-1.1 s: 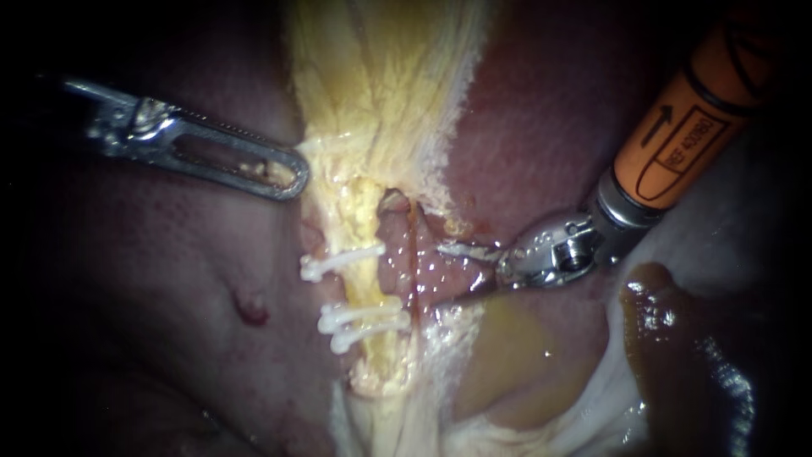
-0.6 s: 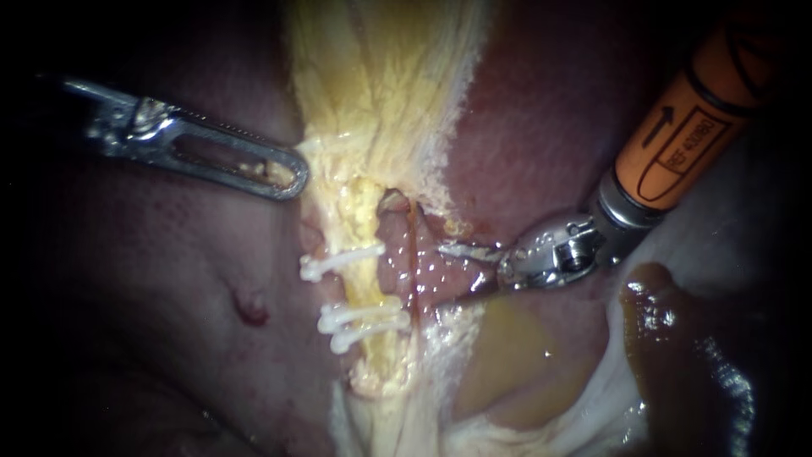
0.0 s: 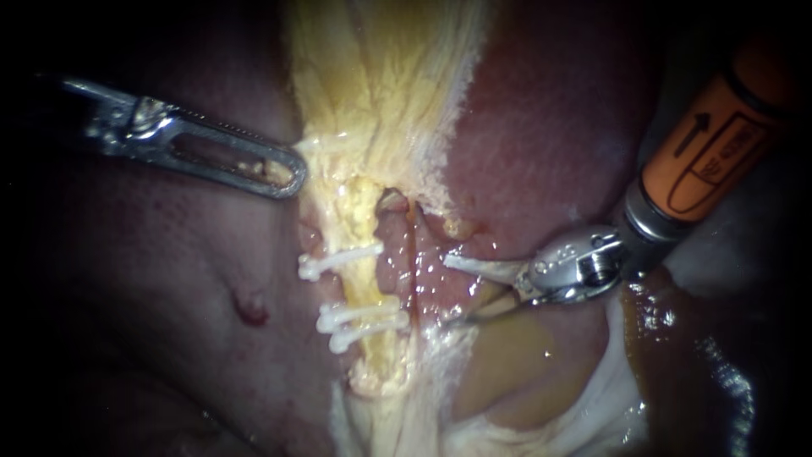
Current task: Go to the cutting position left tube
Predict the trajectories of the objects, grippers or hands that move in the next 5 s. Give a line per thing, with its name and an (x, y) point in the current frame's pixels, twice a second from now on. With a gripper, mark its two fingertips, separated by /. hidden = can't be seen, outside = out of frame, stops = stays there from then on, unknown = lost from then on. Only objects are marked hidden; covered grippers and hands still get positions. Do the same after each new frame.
right gripper: (447, 260)/(443, 326) (424, 270)/(421, 338) (409, 265)/(409, 330) (396, 265)/(400, 328) (379, 269)/(384, 330) (350, 271)/(349, 329) (313, 275)/(307, 335) (296, 284)/(298, 348) (279, 292)/(295, 359) (272, 287)/(292, 353) (271, 290)/(291, 355)

